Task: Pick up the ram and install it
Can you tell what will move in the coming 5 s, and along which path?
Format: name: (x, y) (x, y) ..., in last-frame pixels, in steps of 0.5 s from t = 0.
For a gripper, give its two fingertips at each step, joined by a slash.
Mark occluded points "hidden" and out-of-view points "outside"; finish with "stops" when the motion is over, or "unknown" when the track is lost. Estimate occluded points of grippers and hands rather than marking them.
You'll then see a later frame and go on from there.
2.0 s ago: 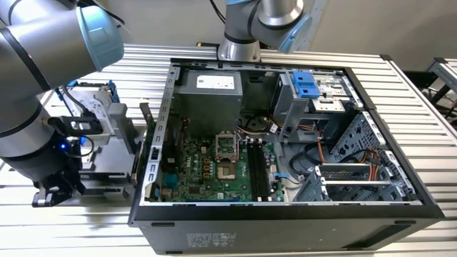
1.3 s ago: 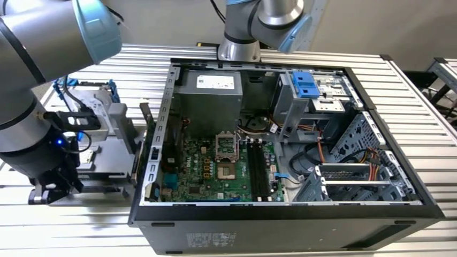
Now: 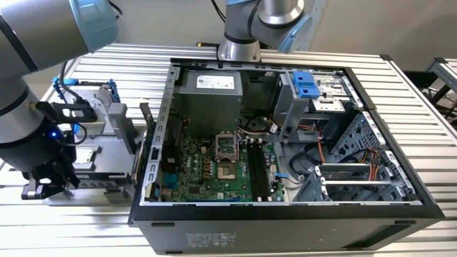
RAM stick: (79, 185) (77, 184) (76, 182) (74, 180) (72, 178) (71, 177) (69, 175) (68, 173) (67, 171) (65, 169) (63, 166)
gripper: (71, 185)/(71, 185) (70, 183)/(70, 183) (68, 182)/(68, 182) (66, 180)/(66, 180) (65, 178)/(65, 178) (63, 176)/(63, 176) (62, 174)/(62, 174) (60, 172)/(60, 172) (58, 170)/(58, 170) (56, 168)/(56, 168) (55, 166)/(55, 166)

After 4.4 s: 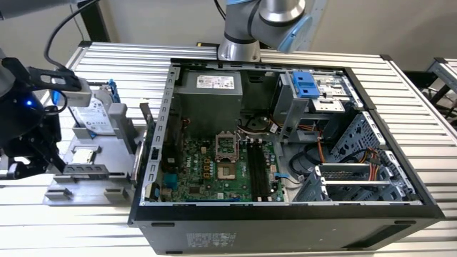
RAM stick: (66, 169) (64, 167) (62, 164) (60, 162) (58, 158) (56, 155) (54, 152) (50, 149) (47, 146) (44, 142) (42, 138)
gripper: (57, 168)/(57, 168) (55, 166)/(55, 166) (52, 163)/(52, 163) (50, 161)/(50, 161) (48, 158)/(48, 158) (45, 154)/(45, 154) (42, 151)/(42, 151) (39, 147)/(39, 147) (36, 144)/(36, 144) (33, 140)/(33, 140) (29, 136)/(29, 136)

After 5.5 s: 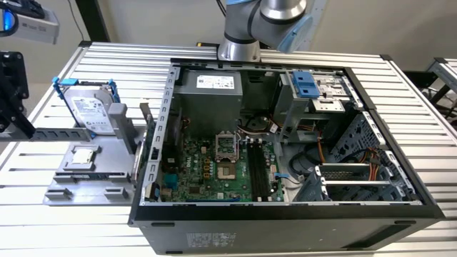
RAM stick: (40, 134) (36, 131) (33, 129) (32, 128) (31, 128) (35, 128) (41, 128) (50, 128) (59, 128) (66, 128) (76, 128)
gripper: (26, 133)/(26, 133) (23, 129)/(23, 129) (21, 126)/(21, 126) (20, 126)/(20, 126) (20, 126)/(20, 126) (23, 126)/(23, 126) (32, 126)/(32, 126) (41, 126)/(41, 126) (50, 126)/(50, 126) (60, 126)/(60, 126) (69, 126)/(69, 126)

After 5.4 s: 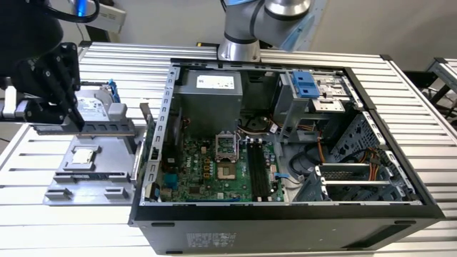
RAM stick: (84, 128) (95, 128) (106, 128) (117, 128) (129, 128) (140, 129) (151, 129) (162, 129) (174, 129) (185, 129) (196, 129)
gripper: (78, 126)/(78, 126) (89, 126)/(89, 126) (101, 127)/(101, 127) (112, 127)/(112, 127) (124, 127)/(124, 127) (135, 127)/(135, 127) (146, 127)/(146, 127) (157, 127)/(157, 127) (167, 127)/(167, 127) (178, 127)/(178, 127) (189, 128)/(189, 128)

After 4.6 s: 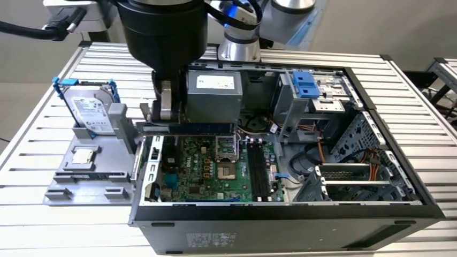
RAM stick: (188, 129) (197, 129) (208, 129) (219, 128) (229, 129) (239, 129) (249, 129) (258, 129) (267, 129) (274, 128) (280, 128)
gripper: (181, 128)/(181, 128) (192, 128)/(192, 128) (203, 128)/(203, 128) (213, 128)/(213, 128) (224, 128)/(224, 128) (233, 128)/(233, 128) (243, 128)/(243, 128) (252, 128)/(252, 128) (260, 128)/(260, 128) (267, 128)/(267, 128) (272, 127)/(272, 127)

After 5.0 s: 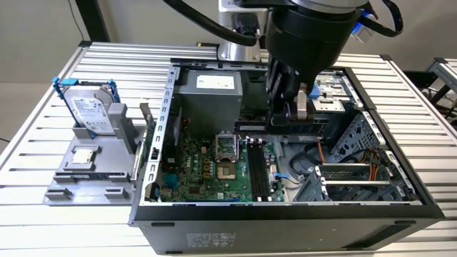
RAM stick: (280, 128) (283, 127) (287, 127) (290, 127) (293, 127) (296, 126) (297, 127) (297, 127) (298, 127) (297, 123) (296, 119)
gripper: (272, 127)/(272, 127) (275, 127)/(275, 127) (278, 126)/(278, 126) (281, 126)/(281, 126) (285, 125)/(285, 125) (288, 125)/(288, 125) (291, 126)/(291, 126) (291, 126)/(291, 126) (291, 126)/(291, 126) (290, 123)/(290, 123) (288, 119)/(288, 119)

